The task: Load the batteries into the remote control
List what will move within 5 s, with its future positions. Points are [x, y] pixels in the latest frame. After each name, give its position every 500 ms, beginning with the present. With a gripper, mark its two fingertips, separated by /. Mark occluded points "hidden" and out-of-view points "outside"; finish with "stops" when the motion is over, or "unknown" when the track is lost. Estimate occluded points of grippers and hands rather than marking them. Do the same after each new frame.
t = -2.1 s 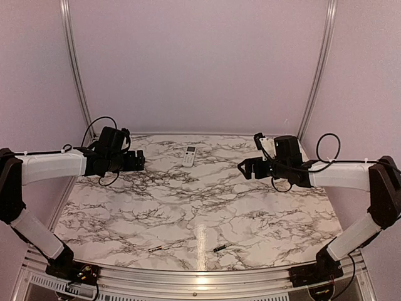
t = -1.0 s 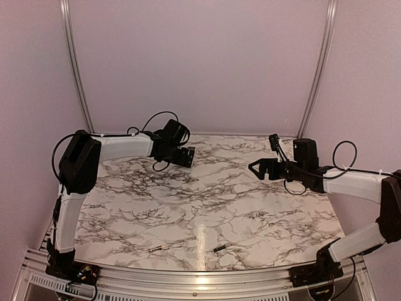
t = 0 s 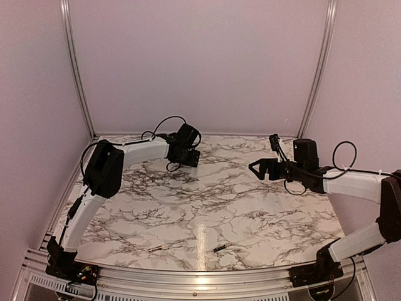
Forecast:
white remote control: hidden [189, 156] [187, 157] [195, 162] [209, 174] [214, 177] [216, 183] [219, 187] [221, 189] stops
robot's left gripper: [180, 158]/[194, 161] [178, 161]/[189, 162] [177, 164]/[187, 167] [185, 167]/[193, 170] [193, 181]/[201, 190] [201, 182]/[209, 193] [205, 186]/[212, 197] [201, 175]/[216, 202] [206, 189]/[210, 209] [206, 192]/[207, 198] [210, 191]/[212, 197]
robot's right gripper: [250, 166]/[266, 165] [250, 167]/[266, 166] [249, 167]/[265, 166] [248, 162]/[261, 159] [234, 169]/[242, 172] [229, 170]/[234, 174] [226, 173]/[227, 175] [226, 176]/[227, 178] [226, 180]/[227, 183] [228, 182]/[228, 186] [235, 163]/[238, 173]

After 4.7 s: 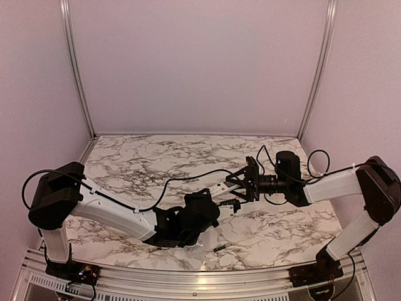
white remote control: [222, 189] [226, 187] [219, 149] [223, 151] [224, 154] [223, 156] [223, 166] [223, 187] [217, 198] stops
white battery cover: hidden hidden [209, 157] [213, 161] [214, 163] [213, 166] [214, 177] [215, 197] [211, 208] [217, 205] [217, 207]
robot's left gripper: [207, 190]/[208, 197] [211, 187]/[213, 194] [207, 160]/[210, 166] [214, 169]/[215, 174] [217, 170]/[218, 174] [214, 166]/[216, 172] [188, 155]/[198, 168] [190, 187]/[198, 201] [198, 198]/[202, 208] [205, 201]/[210, 211] [197, 191]/[204, 211]
robot's right gripper: [226, 179]/[229, 190] [245, 146]/[250, 150] [255, 144]/[258, 136] [244, 150]/[237, 139] [232, 149]/[226, 143] [225, 145]/[224, 144] [226, 150]/[226, 151] [218, 177]/[219, 178] [212, 187]/[212, 187] [210, 179]/[211, 180] [212, 183]/[213, 185]

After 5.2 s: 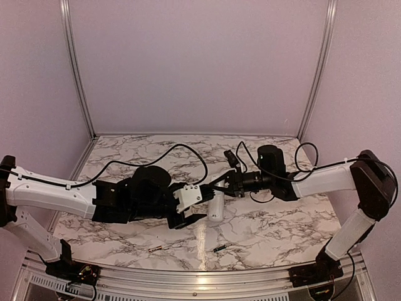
white remote control: [216, 198] [212, 202] stops
white battery cover: [216, 209] hidden hidden hidden hidden hidden hidden hidden hidden [204, 209] [190, 227]
robot's left gripper: [200, 196]/[206, 216] [206, 209]/[209, 227] [207, 212]/[209, 226] [207, 213]/[208, 224] [207, 212]/[209, 221] [205, 210]/[207, 219] [204, 207]/[206, 217] [203, 209]/[204, 218] [200, 205]/[204, 221] [201, 184]/[212, 199] [201, 200]/[212, 215]
robot's right gripper: [210, 186]/[211, 188] [204, 193]/[205, 195] [203, 192]/[204, 194] [202, 193]/[204, 195] [202, 193]/[204, 195] [202, 192]/[203, 194] [202, 193]/[203, 195] [204, 192]/[205, 194] [206, 190]/[207, 192] stops

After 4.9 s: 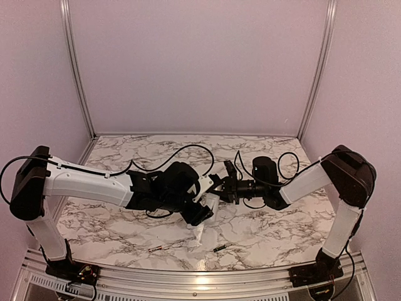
white remote control: [212, 203] [214, 202] [216, 200] [224, 199] [233, 198] [233, 200] [233, 200] [233, 200] [233, 200] [233, 201] [225, 205]
metallic battery: [155, 249] [155, 249] [155, 249] [155, 249] [155, 249] [155, 249] hidden hidden hidden [194, 227] [201, 220]
robot's left gripper: [200, 200]/[212, 215] [202, 201]/[211, 212] [202, 202]/[209, 209] [186, 205]/[194, 215] [169, 222]/[177, 231] [150, 235]/[159, 243] [151, 242]/[159, 251] [151, 248]/[155, 252] [170, 250]/[172, 251] [192, 231]/[194, 231] [199, 222]/[201, 222]
robot's right gripper: [208, 189]/[209, 191] [209, 190]/[210, 192] [211, 187]/[212, 190] [226, 183]/[227, 185] [229, 184]/[230, 185] [229, 187]/[229, 188] [228, 187]/[229, 188] [228, 187]/[229, 188] [228, 187]/[229, 188] [228, 188]/[229, 189] [218, 191]/[220, 192]

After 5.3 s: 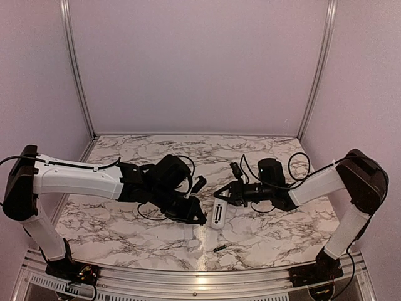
white remote control: [220, 208] [216, 210] [214, 212] [213, 212] [212, 212] [211, 212] stops
robot's left gripper: [203, 222]/[205, 222] [206, 228]/[208, 228] [204, 226]/[207, 226] [204, 225]/[207, 225] [204, 225]/[208, 225] [204, 222]/[207, 222] [204, 219]/[206, 219] [203, 218]/[207, 217] [200, 213]/[208, 212] [182, 196]/[195, 196] [183, 190]/[191, 205]
robot's right gripper: [214, 195]/[216, 197] [211, 197]/[212, 199] [208, 199]/[210, 201] [207, 199]/[209, 201] [206, 200]/[208, 202] [206, 199]/[207, 201] [205, 199]/[207, 201] [205, 200]/[206, 202] stops

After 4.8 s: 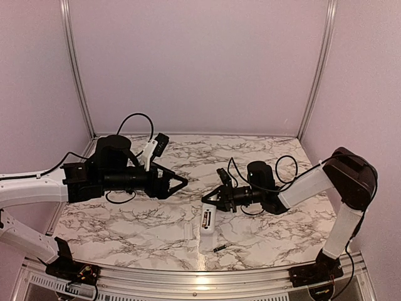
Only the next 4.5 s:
white remote control: [209, 213] [209, 213] [209, 214] [209, 215] [209, 216] [209, 217] [209, 216] [209, 215] [212, 210] [216, 204]
metallic battery: [205, 219] [206, 219] hidden hidden hidden hidden hidden hidden hidden [212, 211]
robot's left gripper: [174, 176]/[187, 183] [195, 214]/[197, 228] [201, 227]/[201, 236] [206, 226]/[205, 235] [207, 227]/[207, 233] [208, 227]/[208, 229] [208, 226]/[208, 227] [208, 221]/[209, 223] [201, 190]/[206, 212] [183, 180]/[202, 203]
robot's right gripper: [202, 200]/[204, 203] [202, 201]/[204, 203] [202, 202]/[203, 204] [202, 204]/[203, 206] [202, 203]/[203, 205] [202, 204]/[203, 207] [202, 202]/[203, 204] [203, 201]/[203, 203] [204, 198]/[205, 199] [210, 190]/[211, 191]

